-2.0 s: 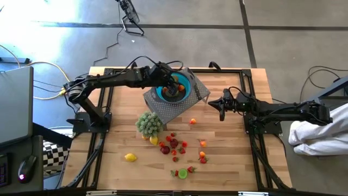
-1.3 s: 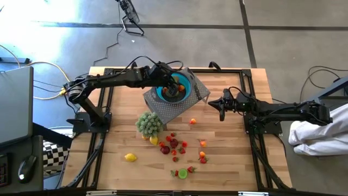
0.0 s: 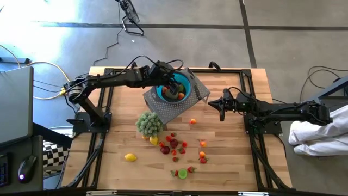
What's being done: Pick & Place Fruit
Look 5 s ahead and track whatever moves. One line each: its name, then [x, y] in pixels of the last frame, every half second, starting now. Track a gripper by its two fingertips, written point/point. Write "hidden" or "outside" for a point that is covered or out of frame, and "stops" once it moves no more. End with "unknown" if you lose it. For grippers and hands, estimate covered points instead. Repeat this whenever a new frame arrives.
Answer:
robot's left gripper: [174, 76]/[180, 83] [174, 76]/[180, 83] [174, 76]/[181, 83] [175, 76]/[182, 83] [169, 82]/[175, 92] [158, 106]/[159, 118] [147, 114]/[146, 127] [143, 115]/[142, 127] stops
robot's right gripper: [208, 103]/[208, 103] [208, 103]/[208, 103] [208, 103]/[208, 103] [208, 103]/[208, 103] [208, 103]/[208, 103] [208, 103]/[208, 103] [208, 104]/[208, 104] [207, 107]/[207, 107] [206, 109]/[206, 109] [197, 116]/[197, 116] [198, 121]/[198, 121]

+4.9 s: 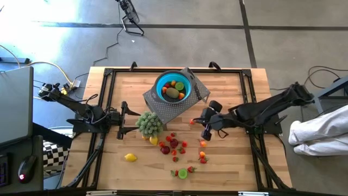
robot's right gripper: [197, 120]/[197, 120] [201, 129]/[201, 129] [202, 137]/[202, 137] [196, 141]/[196, 140] [196, 140]/[200, 136] [196, 140]/[200, 135] [197, 139]/[200, 135] [198, 142]/[201, 138] [200, 146]/[202, 142] stops

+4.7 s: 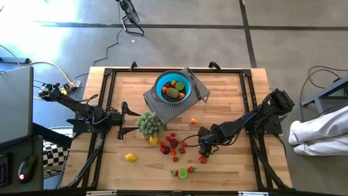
orange-red cherry: hidden hidden hidden hidden hidden hidden hidden [197, 142] [188, 132] [177, 112] [173, 95]
robot's right gripper: [202, 147]/[205, 141] [200, 148]/[204, 142] [199, 147]/[203, 141] [199, 148]/[203, 142] [199, 148]/[203, 142] [200, 147]/[202, 143] [200, 147]/[202, 144] [196, 146]/[198, 142] [185, 135]/[186, 131] [174, 114]/[176, 109] [171, 97]/[172, 93]

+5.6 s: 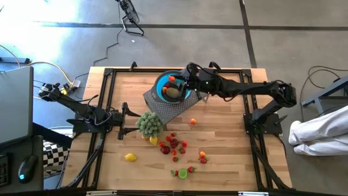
orange-red cherry: [172, 78] [171, 83] [177, 86] [180, 90] stops
robot's right gripper: [169, 81]/[171, 76] [168, 85]/[170, 81] [178, 90]/[179, 86] [178, 90]/[181, 84] [179, 90]/[181, 84] [183, 96]/[184, 94] [185, 113]/[185, 113] [190, 128]/[190, 128] [199, 144]/[199, 144] [214, 156]/[214, 156] [211, 163]/[211, 155]

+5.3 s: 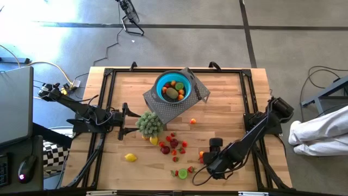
red strawberry: [203, 160] [203, 160] [203, 160] [203, 160] [203, 160] [203, 160] [203, 160] [203, 160] [203, 160] [196, 156] [185, 135]
robot's right gripper: [210, 164]/[210, 155] [209, 162]/[209, 154] [208, 162]/[208, 154] [208, 162]/[208, 154] [209, 161]/[209, 157] [208, 162]/[208, 158] [208, 162]/[208, 158] [208, 160]/[208, 160] [207, 160]/[207, 160] [201, 155]/[201, 155] [191, 134]/[191, 134]

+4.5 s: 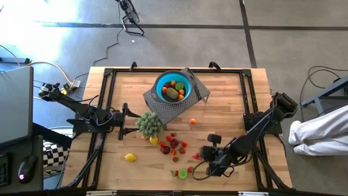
red strawberry: [196, 156] [185, 135] [177, 114] [173, 96] [174, 82] [175, 83] [179, 90] [178, 93] stops
robot's right gripper: [201, 155]/[201, 155] [191, 134]/[191, 134] [181, 114]/[181, 114] [180, 90]/[180, 90] [181, 79]/[181, 79] [181, 83]/[181, 83] [181, 85]/[181, 83] [182, 86]/[182, 83] [190, 89]/[190, 89] [190, 105]/[190, 105] [192, 124]/[192, 124]

